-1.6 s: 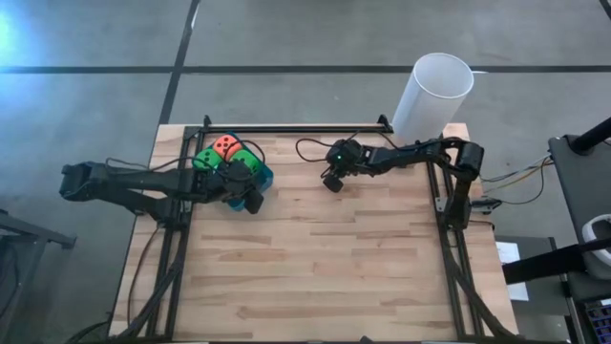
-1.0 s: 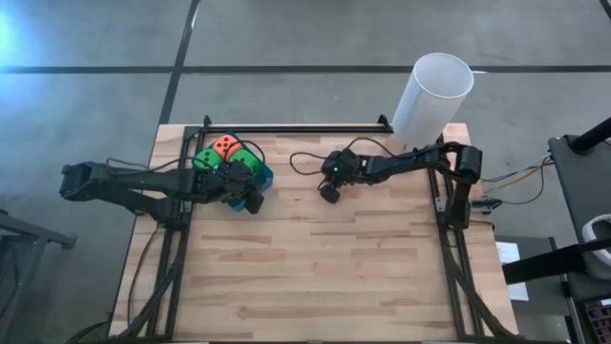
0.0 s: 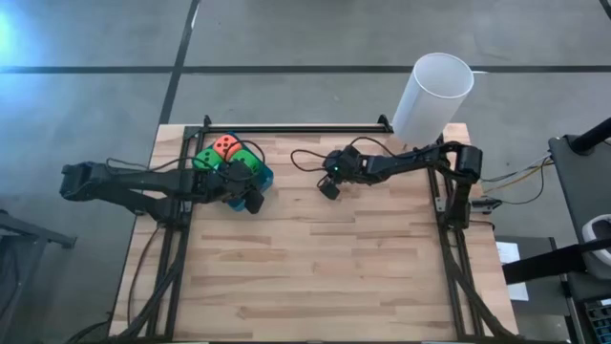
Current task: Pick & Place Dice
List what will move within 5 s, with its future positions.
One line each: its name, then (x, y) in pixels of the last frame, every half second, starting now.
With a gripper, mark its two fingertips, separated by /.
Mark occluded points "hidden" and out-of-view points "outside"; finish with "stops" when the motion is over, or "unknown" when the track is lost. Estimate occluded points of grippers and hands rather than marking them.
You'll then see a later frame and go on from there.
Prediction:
robot's right gripper: (329, 171)/(329, 171) (329, 174)/(329, 174) (327, 179)/(327, 179) (328, 176)/(328, 176) (328, 174)/(328, 174) (325, 176)/(325, 176) (326, 176)/(326, 176) (325, 180)/(325, 180) (323, 184)/(323, 184) (325, 179)/(325, 179) (324, 179)/(324, 179)

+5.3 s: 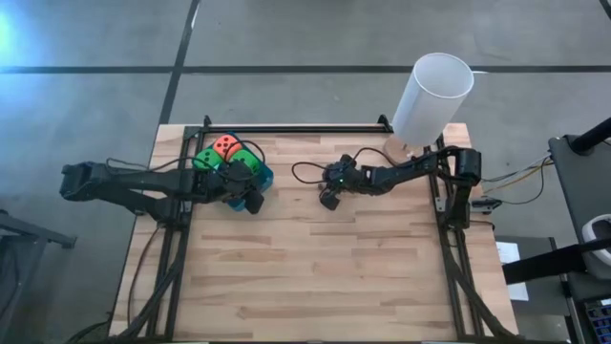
robot's left gripper: (256, 180)/(263, 187) (256, 180)/(263, 187) (256, 180)/(263, 187) (256, 180)/(263, 187) (256, 180)/(263, 187) (255, 180)/(263, 188) (256, 180)/(263, 187) (256, 180)/(263, 187) (261, 182)/(268, 191) (279, 201)/(281, 212) (289, 207)/(289, 219)
robot's right gripper: (323, 180)/(323, 180) (322, 184)/(322, 184) (323, 176)/(323, 176) (319, 180)/(319, 180) (316, 190)/(316, 190) (312, 203)/(312, 203) (308, 213)/(308, 213) (304, 216)/(304, 216) (308, 211)/(308, 211) (321, 207)/(321, 207) (328, 206)/(328, 206)

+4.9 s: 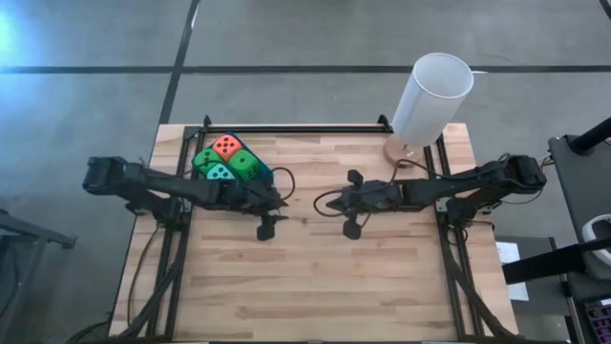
small pink die: (305, 221) (305, 221) (305, 221) (305, 221) (305, 221) (304, 222) (302, 226) (299, 219) (291, 206) hidden hidden
robot's left gripper: (288, 207)/(288, 218) (299, 214)/(297, 226) (310, 219)/(309, 230) (307, 217)/(306, 227) (305, 216)/(304, 226) (305, 216)/(304, 225) (305, 219)/(304, 223) (306, 218)/(306, 221) (296, 199)/(297, 202) (257, 174)/(259, 177) (244, 177)/(246, 179)

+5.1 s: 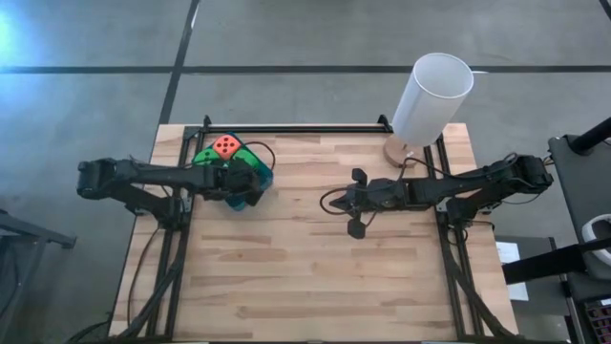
robot's left gripper: (243, 177)/(245, 178) (244, 176)/(247, 178) (244, 176)/(248, 178) (244, 175)/(248, 178) (241, 173)/(249, 178) (250, 175)/(251, 175) (251, 183)/(251, 183) (241, 191)/(241, 192) (238, 198)/(238, 198) (225, 192)/(225, 192) (225, 193)/(225, 193)
robot's right gripper: (330, 205)/(330, 205) (330, 205)/(330, 205) (330, 205)/(330, 205) (330, 205)/(330, 205) (330, 205)/(330, 205) (333, 207)/(333, 207) (347, 212)/(347, 212) (369, 205)/(369, 205) (380, 203)/(380, 203) (392, 200)/(392, 200) (408, 194)/(408, 194)

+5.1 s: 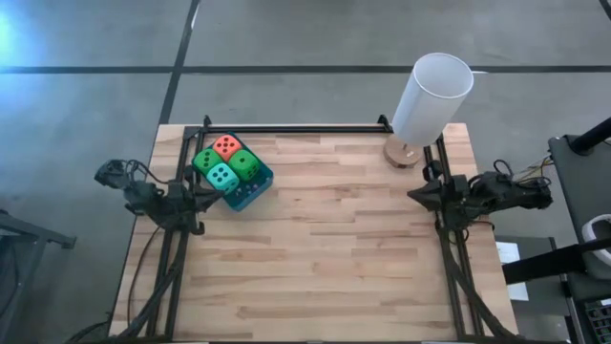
robot's left gripper: (225, 193)/(225, 193) (230, 202)/(231, 202) (236, 208)/(236, 208) stops
robot's right gripper: (407, 195)/(407, 195) (395, 202)/(395, 202) (391, 205)/(391, 205) stops

